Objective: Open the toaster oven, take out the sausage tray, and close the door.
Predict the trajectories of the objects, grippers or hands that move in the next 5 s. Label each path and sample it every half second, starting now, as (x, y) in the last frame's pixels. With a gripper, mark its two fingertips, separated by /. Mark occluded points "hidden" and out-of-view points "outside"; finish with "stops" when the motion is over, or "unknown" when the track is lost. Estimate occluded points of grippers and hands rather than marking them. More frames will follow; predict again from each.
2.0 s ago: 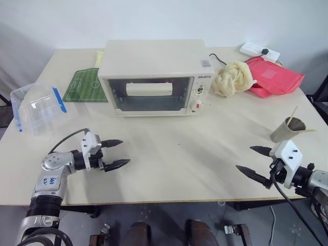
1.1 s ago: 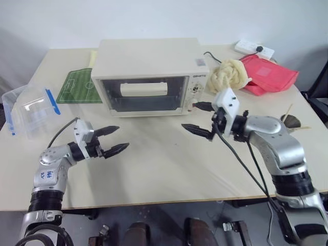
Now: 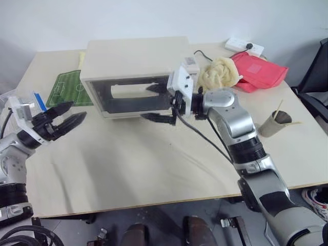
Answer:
glass toaster oven door with white handle: (135, 96) (136, 96) (134, 100) (132, 105) (132, 109) (137, 114) (138, 115) (143, 120) (145, 120) (146, 125) (147, 131)
metal baking tray: hidden hidden hidden (133, 87) (134, 88) (137, 88) (139, 88) (143, 90) (144, 90) stops
red sausage: hidden hidden hidden (137, 90) (139, 91) (142, 91) (144, 92) (148, 93) (149, 93) stops
left gripper: (74, 102)/(87, 113) (71, 99)/(83, 110) (69, 97)/(81, 108) (67, 94)/(79, 107) (71, 91)/(79, 100) (79, 91)/(81, 92) (90, 103)/(92, 105) (100, 106)/(101, 108) (109, 111)/(105, 118) (115, 116)/(114, 120) (122, 123)/(123, 125)
right gripper: (146, 89)/(140, 115) (151, 97)/(146, 131) (149, 102)/(145, 133) (146, 106)/(145, 135) (146, 112)/(145, 140) (146, 120)/(143, 149) (149, 121)/(146, 150) (160, 129)/(156, 154) (171, 138)/(168, 163) (184, 152)/(184, 177) (199, 158)/(201, 186)

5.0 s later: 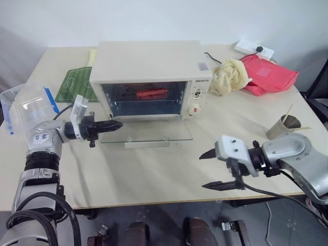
glass toaster oven door with white handle: (147, 131) (147, 139) (145, 139) (141, 140) (141, 140) (141, 140) (141, 140) (141, 140) (141, 140) (144, 140) (145, 139)
metal baking tray: (146, 90) (146, 90) (143, 90) (138, 91) (138, 91) (137, 93) (137, 98) (137, 103) (137, 109) (142, 115) (146, 122)
red sausage: (152, 93) (152, 93) (149, 93) (143, 94) (143, 94) (142, 95) (142, 100) (143, 106) (144, 113) (148, 118) (152, 125)
red sausage: hidden hidden hidden hidden hidden (124, 86) (123, 90) (122, 95) (121, 99) (125, 104) (126, 112)
red sausage: hidden hidden hidden hidden hidden (151, 84) (151, 88) (152, 92) (153, 96) (156, 101) (159, 106)
left gripper: (122, 123)/(123, 125) (125, 138)/(125, 140) (119, 127)/(121, 129) (102, 122)/(111, 133) (96, 119)/(106, 128) (97, 118)/(108, 126) (98, 115)/(108, 122) (99, 110)/(108, 117) (100, 106)/(108, 113) (93, 108)/(101, 114) (91, 117)/(99, 120)
right gripper: (199, 158)/(201, 186) (179, 111)/(172, 136) (152, 96)/(152, 110) (149, 96)/(148, 107) (152, 99)/(151, 104) (152, 99)/(151, 102) (152, 105)/(152, 107) (153, 112)/(153, 114) (154, 118)/(154, 121) (158, 124)/(158, 126) (163, 130)/(163, 132)

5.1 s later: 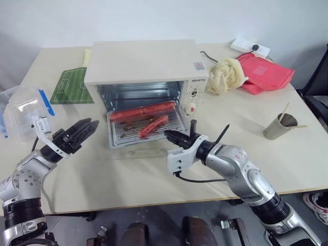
glass toaster oven door with white handle: (145, 139) (145, 139) (145, 139) (145, 139) (145, 139) (145, 139) (145, 139) (144, 139) (142, 140) (141, 139) (141, 129)
metal baking tray: (147, 124) (146, 132) (143, 133) (145, 138) (145, 147) (144, 154) (127, 150) (102, 153) (76, 160) (54, 164) (38, 171)
red sausage: (153, 127) (152, 134) (154, 136) (156, 141) (156, 150) (154, 158) (140, 151) (120, 150) (101, 155) (84, 156) (66, 161)
red sausage: (126, 114) (119, 124) (117, 124) (119, 129) (122, 137) (121, 145) (103, 145) (77, 152) (50, 164) (32, 173) (25, 183)
red sausage: (159, 107) (153, 110) (152, 110) (154, 115) (155, 124) (153, 133) (135, 127) (109, 128) (82, 135) (63, 139) (64, 153)
left gripper: (91, 118)/(99, 121) (113, 135)/(112, 141) (117, 136)/(116, 140) (120, 144)/(119, 146) (121, 151)/(121, 153) (121, 158)/(120, 160) (106, 158)/(106, 160) (85, 164)/(85, 167) (60, 176)/(61, 178) (37, 183)/(39, 185) (18, 192)/(20, 194)
right gripper: (164, 132)/(165, 134) (165, 136)/(165, 139) (164, 137)/(165, 139) (165, 141)/(165, 143) (167, 145)/(168, 152) (181, 140)/(185, 164) (207, 138)/(208, 156) (202, 143)/(203, 147) (194, 142)/(195, 144) (182, 142)/(183, 143) (172, 134)/(173, 135)

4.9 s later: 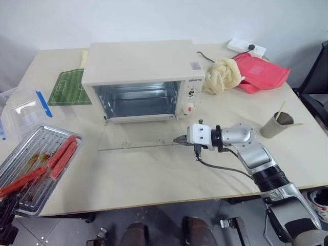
glass toaster oven door with white handle: (141, 135) (138, 105) (141, 99) (156, 98) (159, 100) (153, 100) (147, 99) (142, 98) (140, 97) (143, 97) (143, 97)
metal baking tray: (36, 170) (46, 175) (97, 168) (117, 161) (125, 161) (128, 162) (136, 161) (143, 159) (156, 157) (167, 157) (167, 158)
red sausage: (64, 160) (73, 165) (121, 160) (142, 158) (149, 160) (152, 162) (160, 164) (168, 165) (178, 169) (186, 174) (186, 173)
red sausage: (22, 182) (35, 187) (87, 171) (108, 160) (115, 159) (117, 160) (125, 158) (132, 156) (145, 153) (156, 152) (156, 153)
red sausage: (61, 152) (72, 156) (119, 155) (139, 153) (147, 155) (150, 157) (158, 158) (166, 159) (178, 162) (187, 167) (186, 166)
left gripper: (14, 191)/(17, 193) (30, 196)/(32, 198) (78, 181)/(79, 183) (98, 169)/(98, 171) (104, 166)/(104, 169) (106, 167)/(106, 170) (113, 164)/(113, 167) (120, 161)/(120, 163) (132, 156)/(132, 158) (145, 152)/(144, 154) (144, 148)/(140, 151)
right gripper: (173, 140)/(173, 141) (169, 109)/(170, 111) (171, 92)/(171, 94) (177, 93)/(177, 95) (179, 106)/(180, 108) (179, 120)/(179, 122) (184, 129)/(184, 130) (189, 137)/(190, 139) (200, 140)/(201, 142) (214, 138)/(214, 140) (216, 138)/(216, 141)

